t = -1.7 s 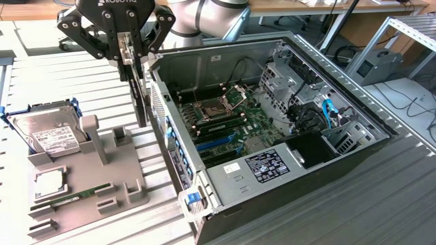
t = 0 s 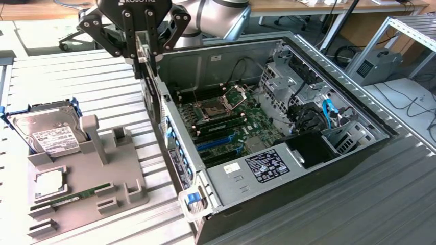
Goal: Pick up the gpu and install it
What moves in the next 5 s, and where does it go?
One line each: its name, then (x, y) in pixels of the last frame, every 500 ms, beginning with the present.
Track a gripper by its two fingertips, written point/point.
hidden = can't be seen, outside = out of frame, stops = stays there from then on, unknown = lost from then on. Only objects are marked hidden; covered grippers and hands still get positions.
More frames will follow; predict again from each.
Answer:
graphics card: (149, 80) (153, 79) (157, 78) (161, 78) (164, 78) (168, 77) (171, 77) (175, 77) (178, 77) (181, 77) (183, 77)
gripper: (152, 74)/(140, 76) (156, 73)/(144, 75) (159, 73)/(148, 74) (161, 72)/(151, 74) (165, 72)/(154, 73) (169, 71)/(158, 73) (172, 70)/(162, 72) (177, 70)/(166, 72) (180, 70)/(169, 72) (182, 71)/(172, 72) (184, 71)/(174, 73)

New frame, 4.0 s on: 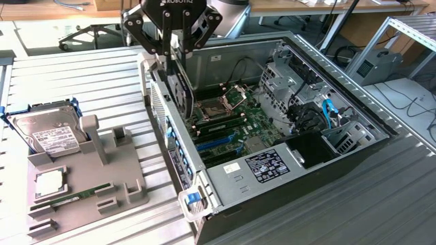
graphics card: (178, 77) (181, 77) (183, 77) (185, 77) (187, 78) (188, 78) (189, 78) (190, 79) (191, 79) (193, 79) (195, 80)
gripper: (180, 70)/(169, 72) (182, 71)/(172, 72) (184, 71)/(174, 73) (186, 72)/(176, 73) (187, 72)/(177, 73) (188, 72)/(179, 73) (189, 72)/(180, 73) (190, 72)/(180, 74) (191, 72)/(182, 74) (193, 72)/(183, 74) (195, 73)/(185, 74)

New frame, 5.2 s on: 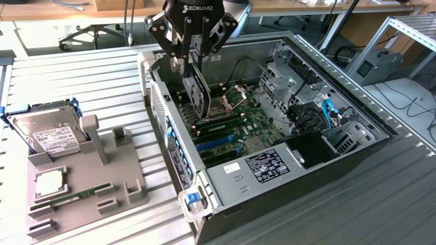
graphics card: (196, 80) (199, 78) (202, 77) (205, 75) (208, 74) (209, 73) (211, 74) (211, 74) stops
gripper: (196, 73)/(186, 74) (198, 72)/(189, 74) (201, 71)/(192, 73) (204, 69)/(195, 70) (208, 67)/(199, 68) (209, 67)/(201, 68) (210, 67)/(202, 68) (211, 67)/(202, 69) stops

